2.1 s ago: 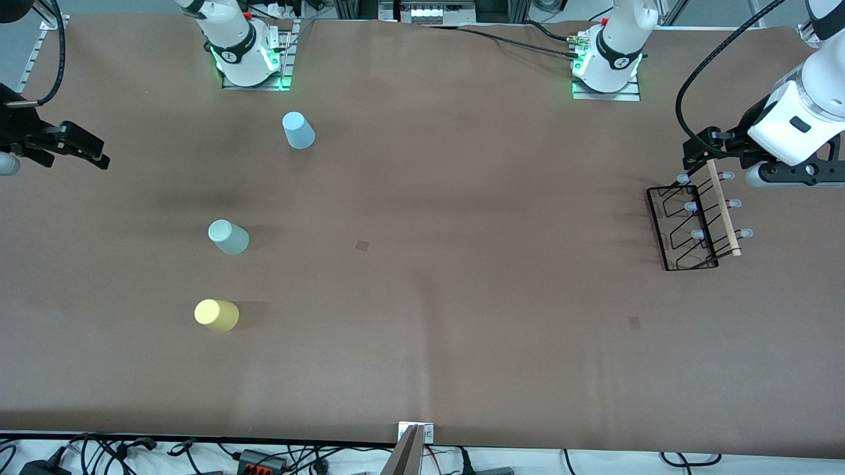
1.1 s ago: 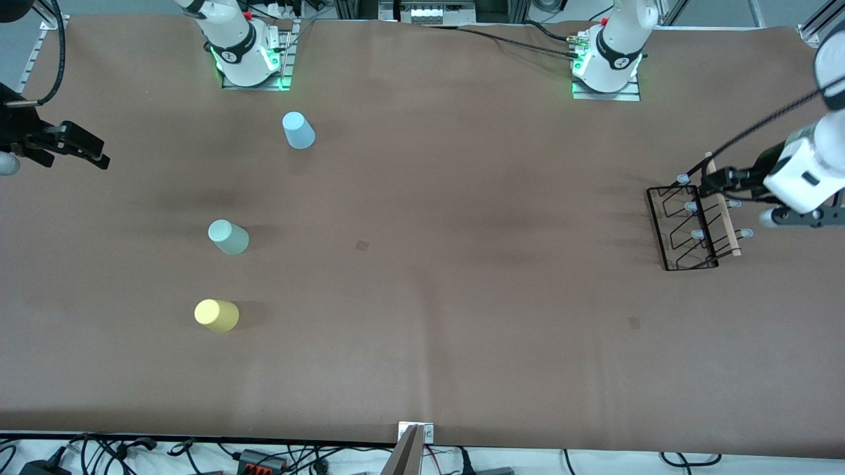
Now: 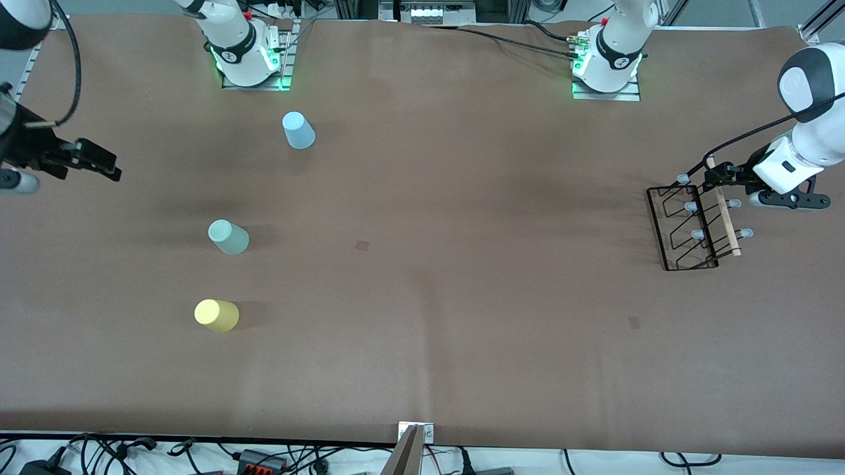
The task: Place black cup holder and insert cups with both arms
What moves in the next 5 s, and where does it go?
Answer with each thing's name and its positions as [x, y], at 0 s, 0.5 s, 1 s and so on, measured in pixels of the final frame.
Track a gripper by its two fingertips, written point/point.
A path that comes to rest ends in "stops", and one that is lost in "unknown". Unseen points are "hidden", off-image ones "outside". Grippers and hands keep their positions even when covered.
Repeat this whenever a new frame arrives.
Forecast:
black wire cup holder with wooden handle: [696, 220] [696, 220] [696, 220] [692, 218] [686, 210] [647, 198] [543, 187] [505, 188] [466, 189] [430, 190] [428, 191]
robot's left gripper: [706, 188]/[746, 191] [698, 190]/[733, 192] [703, 196]/[722, 197] [709, 197]/[716, 198] [710, 190]/[716, 191] [663, 177]/[670, 178] [554, 171]/[561, 171] [461, 176]/[467, 175] [432, 170]/[439, 170] [423, 169]/[430, 169] [421, 171]/[427, 172]
robot's right gripper: [67, 175]/[116, 177] [90, 197]/[136, 199] [109, 204]/[153, 206] [124, 211]/[168, 210] [132, 215]/[176, 213] [151, 221]/[194, 221] [159, 227]/[201, 226] [174, 234]/[213, 233] [188, 237]/[224, 237] [191, 238]/[227, 238] [201, 235]/[235, 235]

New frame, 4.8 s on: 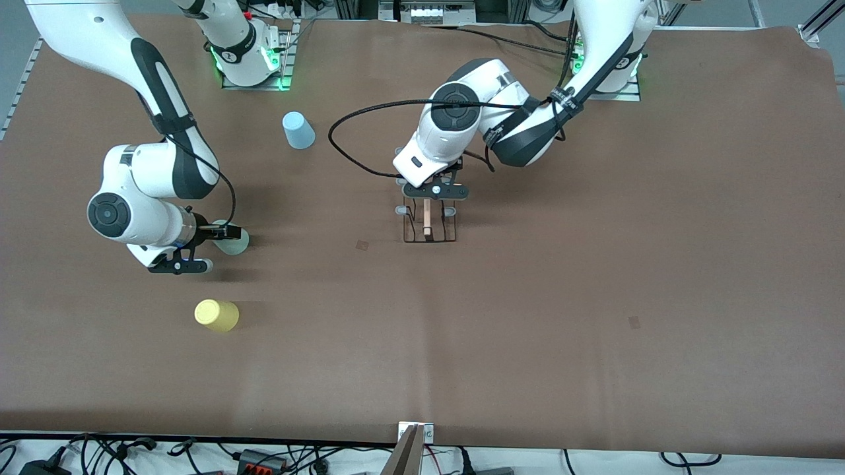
pale green cup: [228, 237] [228, 237] [228, 237] [227, 239] [217, 245] [260, 226] [326, 188] hidden hidden hidden hidden
robot's left gripper: [422, 172]/[429, 172] [421, 172]/[428, 172] [420, 172]/[428, 172] [417, 162]/[447, 162] [489, 154]/[534, 150] [626, 166]/[677, 162] [668, 164]/[719, 156] [670, 159]/[722, 152] [675, 150]/[726, 142] [672, 151]/[724, 144] [668, 152]/[719, 146]
robot's right gripper: [200, 236]/[234, 236] [202, 234]/[236, 234] [203, 233]/[237, 233] [210, 233]/[233, 233] [198, 239]/[223, 239] [226, 230]/[254, 224] [308, 187]/[334, 176] [353, 158]/[379, 147] [373, 144]/[397, 132] [379, 144]/[403, 132] [381, 146]/[404, 134]

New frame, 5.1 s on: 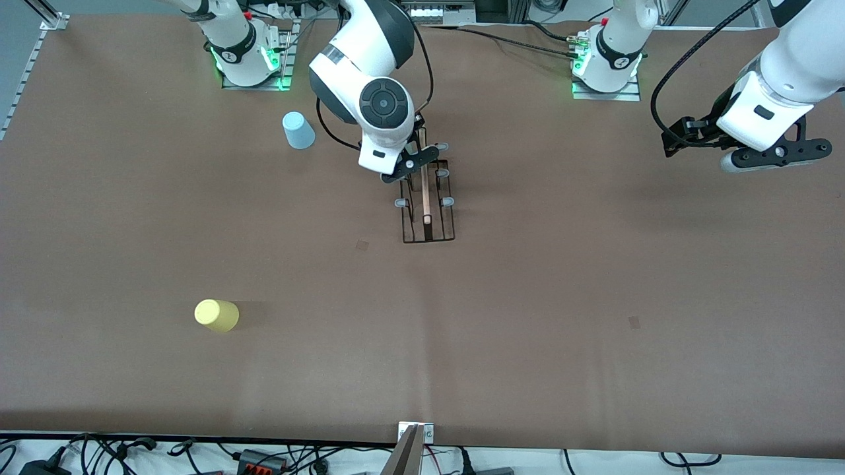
robot's right gripper: [380, 146]/[404, 134] [380, 147]/[403, 136] [383, 153]/[406, 142] [380, 157]/[414, 142] [316, 180]/[359, 172] [218, 247]/[260, 252] [186, 296]/[225, 302] [183, 319]/[221, 319] [183, 324]/[221, 321] [188, 322]/[225, 318] [193, 319]/[229, 316]

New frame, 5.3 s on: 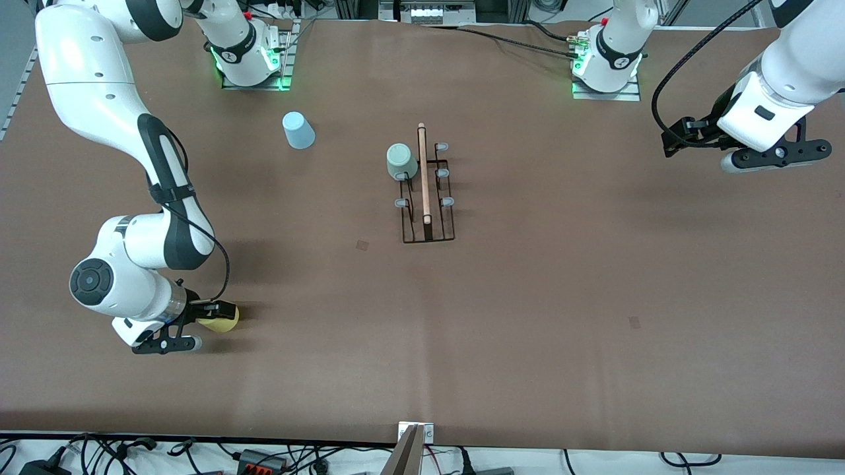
yellow cup: [216, 314] [217, 314] [219, 315] [220, 312] [255, 294] [327, 251] [395, 211] [399, 212] [403, 212] stops
robot's right gripper: [194, 318]/[230, 316] [195, 317]/[230, 316] [201, 316]/[229, 315] [203, 314]/[228, 312] [235, 297]/[263, 291] [329, 250]/[358, 243] [380, 216]/[408, 209] [383, 214]/[411, 208] [386, 215]/[413, 209] stops

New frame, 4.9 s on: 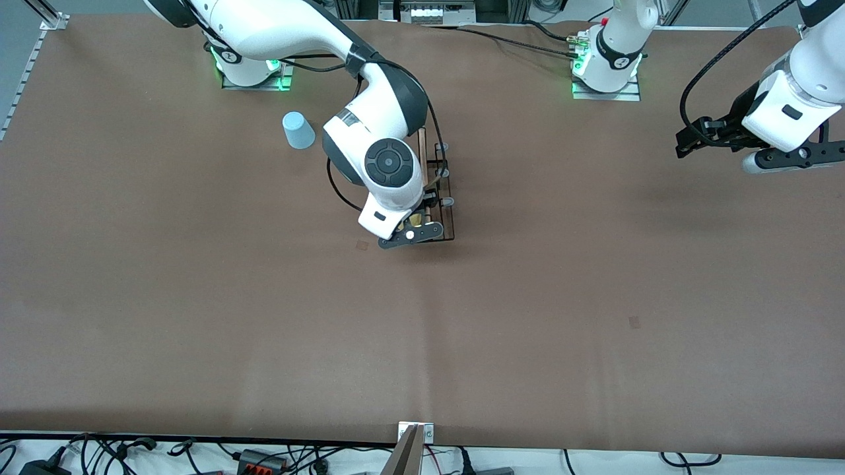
robot's right gripper: [392, 216]/[418, 210] [394, 216]/[420, 210] [390, 215]/[427, 208] [372, 225]/[413, 220] [312, 239]/[358, 240] [245, 251]/[292, 260] [141, 266]/[190, 273] [32, 239]/[84, 245] [35, 225]/[89, 225] [52, 194]/[103, 194] [50, 191]/[102, 191]

